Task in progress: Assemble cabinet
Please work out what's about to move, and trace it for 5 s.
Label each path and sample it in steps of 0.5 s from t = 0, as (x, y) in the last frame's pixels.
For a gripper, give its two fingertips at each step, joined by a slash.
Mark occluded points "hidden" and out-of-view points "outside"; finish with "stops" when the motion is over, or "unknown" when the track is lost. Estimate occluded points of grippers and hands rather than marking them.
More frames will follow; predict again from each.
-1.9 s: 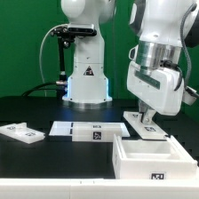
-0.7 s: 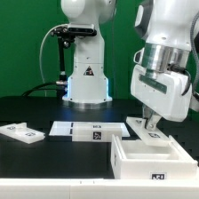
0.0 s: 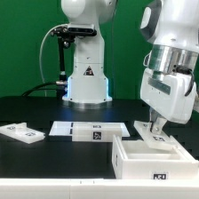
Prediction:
white cabinet door with handle: (155, 136) (161, 142) (166, 145) (166, 147) stops
gripper: (154, 131)/(156, 132) (161, 138)/(162, 139) (167, 143)/(168, 144) (166, 142)/(168, 145) (159, 126)/(172, 132) (149, 116)/(165, 124) (109, 113)/(126, 115) (106, 114)/(121, 117) (61, 114)/(75, 118) (47, 119)/(59, 123) (32, 120)/(42, 124)

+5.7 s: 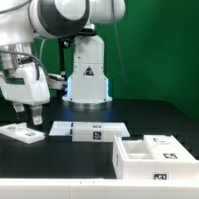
white cabinet door with handle: (21, 133) (21, 133) (21, 133) (21, 133) (21, 133) (25, 133) (34, 127) (35, 125) (41, 120) (48, 118) (62, 117)
gripper: (23, 119)/(35, 123) (20, 121)/(34, 127) (8, 120)/(27, 127) (9, 124)/(29, 132) (14, 126)/(23, 130) (18, 128)/(20, 128) (29, 118)/(31, 118) (34, 118)/(36, 118) (34, 111)/(36, 111) (56, 111)/(59, 111) (59, 110)/(61, 110)

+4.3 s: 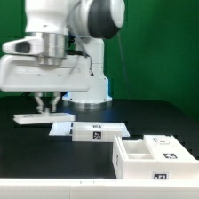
white cabinet door with handle: (44, 118) (54, 118) (75, 117) (98, 119) (120, 122) (123, 122) (121, 124) (120, 126) (124, 126) (124, 127) (126, 127)
gripper: (40, 111)/(43, 111) (58, 110)/(60, 110) (87, 109)/(88, 109) (90, 110)/(90, 110) (120, 115)/(120, 114) (132, 114)/(132, 114) (132, 116)/(132, 115) (124, 118)/(124, 118) (129, 119)/(128, 118) (130, 120)/(129, 120) (128, 121)/(128, 120)

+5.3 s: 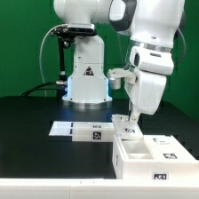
white cabinet door with handle: (166, 148) (165, 148) (164, 148) (163, 148) (155, 144) (153, 144) (154, 144) (149, 143) (145, 142) (147, 142) (149, 142)
white cabinet door with handle: (127, 127) (127, 127) (124, 128) (119, 127) (111, 127) (110, 127) (109, 127) (104, 128) (102, 130) (108, 134) (114, 137)
white cabinet body: (152, 161) (152, 161) (151, 161) (150, 160) (143, 159) (142, 158) (142, 158) (138, 157) (135, 157) (136, 156) (138, 157)
gripper: (132, 121)/(132, 120) (134, 121)/(133, 120) (130, 122)/(130, 121) (126, 119)/(125, 118) (108, 119)/(107, 118) (115, 119)/(114, 118) (111, 120)/(110, 119) (105, 120)/(104, 119) (107, 124)/(106, 123) (109, 126)/(108, 125) (117, 131)/(115, 130)

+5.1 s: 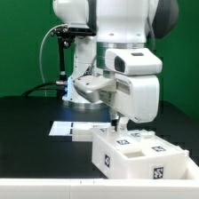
white cabinet door with handle: (149, 142) (152, 144) (153, 144) (156, 145) stops
white cabinet door with handle: (115, 138) (120, 142) (124, 145) (130, 148) stops
white cabinet body: (138, 157) (140, 158) (142, 158) (145, 159) stops
gripper: (121, 132)/(119, 130) (124, 136)/(123, 135) (133, 139)/(131, 137) (136, 142)/(134, 140) (137, 137)/(134, 133) (137, 125)/(128, 110) (137, 126)/(127, 110) (126, 122)/(127, 109) (121, 122)/(132, 110) (105, 123)/(137, 117) (96, 124)/(133, 121)

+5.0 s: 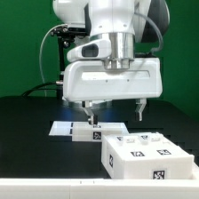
white cabinet door with handle: (156, 145) (156, 145) (156, 145) (156, 145) (156, 145) (156, 145) (160, 141) (164, 136) (163, 130) (163, 125) (162, 121)
white cabinet door with handle: (130, 148) (130, 148) (130, 148) (130, 148) (130, 148) (130, 148) (132, 142) (135, 137) (134, 131) (133, 125) (132, 122)
white cabinet body: (145, 159) (145, 159) (145, 159) (145, 159) (145, 159) (145, 159) (148, 154) (150, 149) (149, 141) (148, 134) (147, 129)
gripper: (96, 124)/(133, 121) (81, 128)/(118, 130) (101, 140)/(137, 137) (106, 149)/(142, 145) (108, 153)/(142, 149) (119, 152)/(131, 150) (125, 139)/(135, 138) (132, 127)/(143, 126) (137, 110)/(147, 109) (134, 107)/(145, 106) (133, 100)/(144, 99)

